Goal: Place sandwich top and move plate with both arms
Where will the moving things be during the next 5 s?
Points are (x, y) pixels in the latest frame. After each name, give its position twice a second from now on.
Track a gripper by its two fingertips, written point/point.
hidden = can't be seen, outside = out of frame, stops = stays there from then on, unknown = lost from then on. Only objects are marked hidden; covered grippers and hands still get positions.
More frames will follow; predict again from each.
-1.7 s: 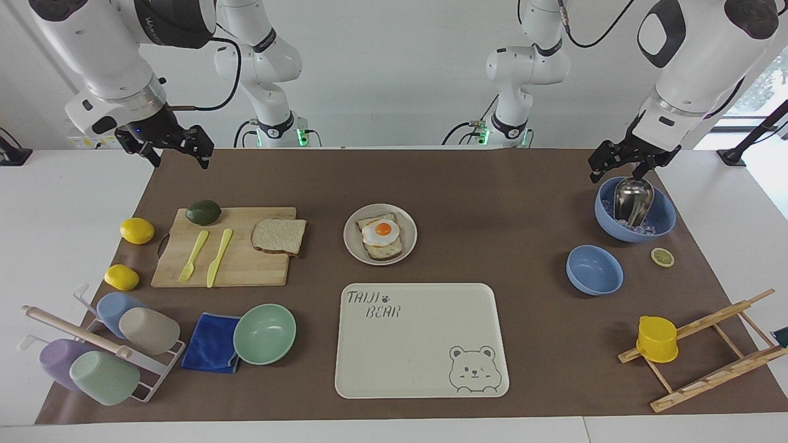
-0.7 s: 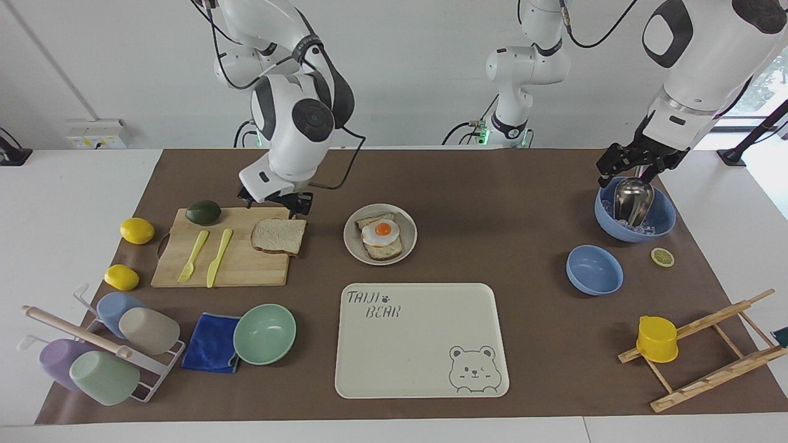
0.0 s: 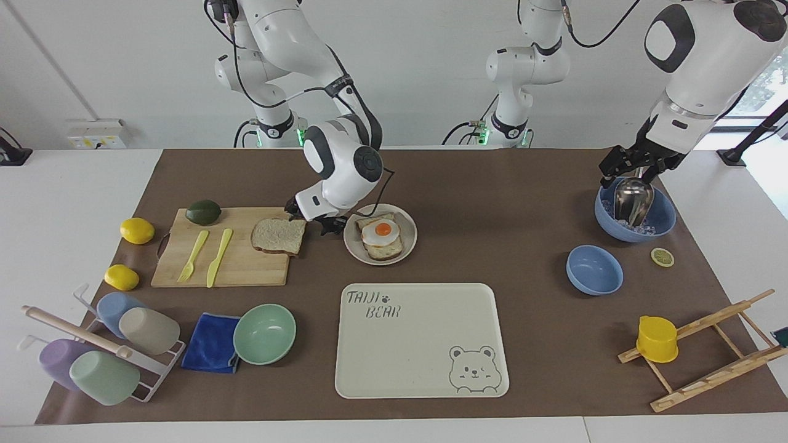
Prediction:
plain bread slice: (278, 236) (278, 236) (278, 236) (280, 233) (290, 222) (325, 214) (361, 217) (374, 220) (379, 223) (384, 227) (385, 228)
robot's left gripper: (607, 185)/(645, 181) (600, 185)/(638, 181) (598, 184)/(636, 181) (597, 184)/(634, 181) (594, 184)/(632, 181) (589, 183)/(625, 180) (586, 183)/(623, 180) (585, 185)/(620, 183) (585, 186)/(620, 184) (584, 186)/(619, 185) (578, 187)/(612, 186)
robot's right gripper: (291, 220)/(321, 233) (288, 225)/(312, 236) (284, 227)/(307, 237) (287, 227)/(295, 230) (300, 207)/(304, 208) (325, 202)/(328, 204) (367, 198)/(370, 199) (377, 207)/(380, 207) (386, 213)/(392, 214) (387, 218)/(411, 219) (365, 221)/(401, 224)

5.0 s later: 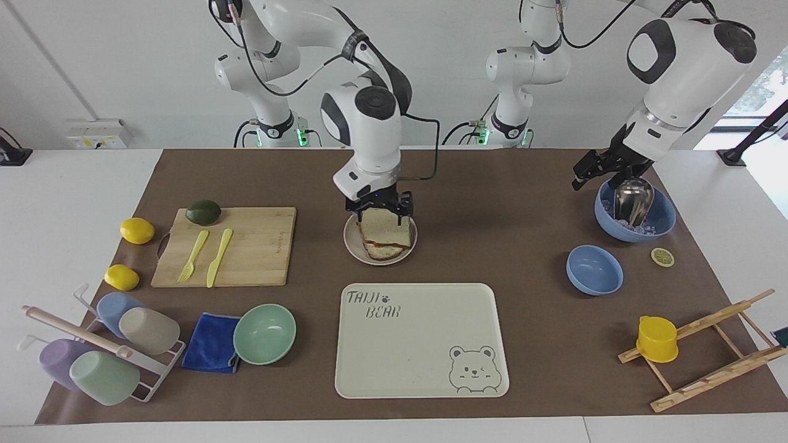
robot's left gripper: (578, 188)/(611, 187) (526, 196)/(557, 197) (463, 205)/(494, 206) (428, 215)/(457, 215) (416, 231)/(445, 230) (416, 232)/(444, 231) (408, 231)/(437, 230) (404, 230)/(433, 230) (409, 232)/(423, 231) (409, 233)/(417, 233) (411, 232)/(412, 232)
robot's right gripper: (363, 220)/(398, 223) (276, 178)/(316, 182) (208, 138)/(252, 139) (186, 162)/(230, 165) (187, 154)/(230, 157) (180, 155)/(223, 159) (171, 157)/(214, 160) stops

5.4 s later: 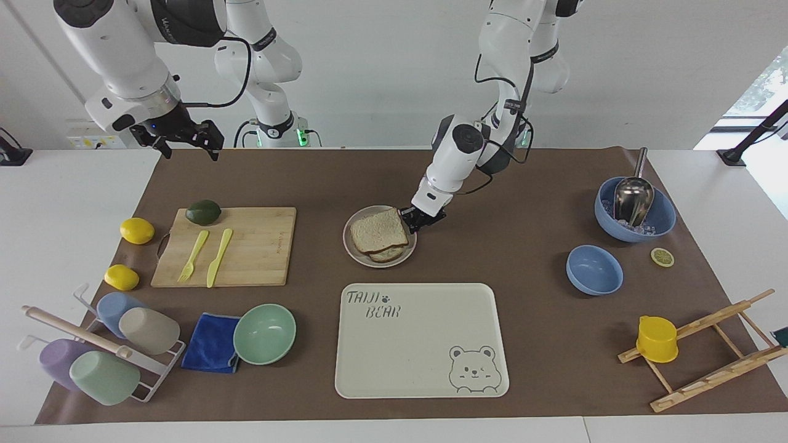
plain bread slice: (379, 231) (382, 237) (395, 249) (416, 275) (431, 306) (438, 325) (435, 331) stops
round beige plate: (379, 236) (383, 241) (396, 253) (415, 278) (429, 308) (437, 327) (433, 335) stops
bread slice with fried egg: (380, 239) (384, 244) (396, 257) (415, 281) (429, 311) (437, 329) (433, 337) stops
robot's left gripper: (411, 232)/(412, 232) (412, 234)/(413, 234) (431, 240)/(432, 240) (448, 256)/(449, 256) (458, 294)/(459, 293) (472, 308)/(473, 307) (464, 316)/(465, 315) (459, 317)/(468, 314) (491, 314)/(515, 304) (560, 275)/(589, 266) (603, 219)/(641, 216)

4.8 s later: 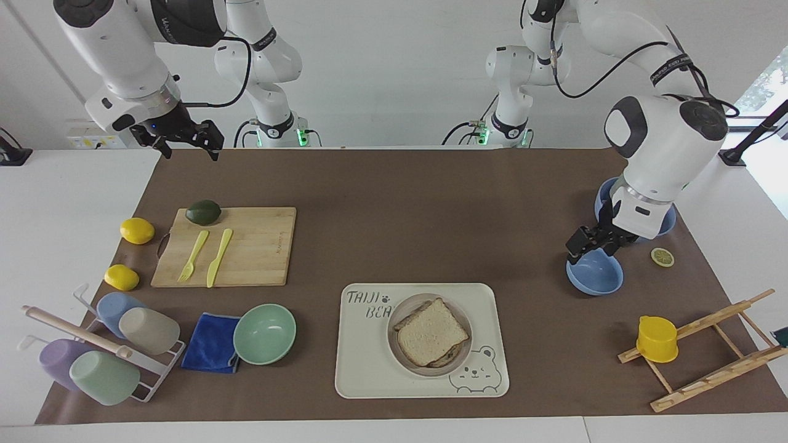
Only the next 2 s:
robot's left gripper: (580, 252)/(615, 246) (612, 187)/(651, 186) (605, 169)/(644, 168) (587, 173)/(626, 173) (596, 169)/(636, 169)

